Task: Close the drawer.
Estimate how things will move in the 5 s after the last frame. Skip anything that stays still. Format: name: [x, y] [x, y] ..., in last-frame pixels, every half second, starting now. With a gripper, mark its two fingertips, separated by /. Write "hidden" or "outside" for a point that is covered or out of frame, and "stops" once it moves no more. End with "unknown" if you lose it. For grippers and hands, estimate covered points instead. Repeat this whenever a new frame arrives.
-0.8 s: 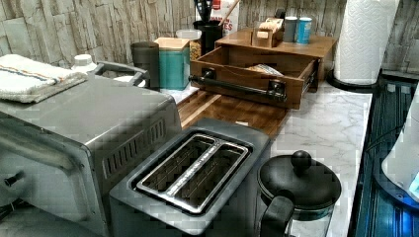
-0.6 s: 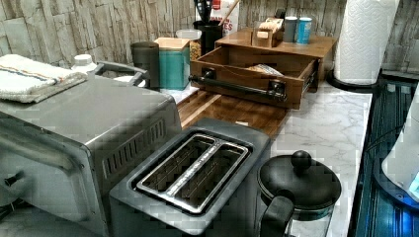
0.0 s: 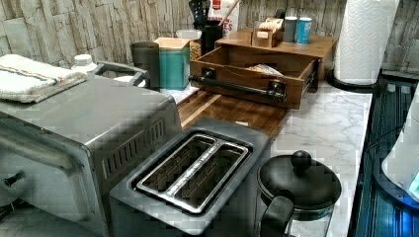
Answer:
wooden drawer with black bar handle: [257, 75] [257, 75] [257, 75] [257, 75] [257, 75] [257, 75] [260, 72] [267, 65] [273, 60] stops
black robot gripper: [200, 28]/[204, 26] [204, 54]/[207, 52] [210, 73]/[213, 71] [215, 91]/[219, 88] [219, 103]/[222, 100] [230, 108]/[233, 106] [235, 105]/[238, 102] [240, 92]/[244, 89] [245, 82]/[248, 80] [246, 78]/[249, 76] [246, 77]/[249, 75]

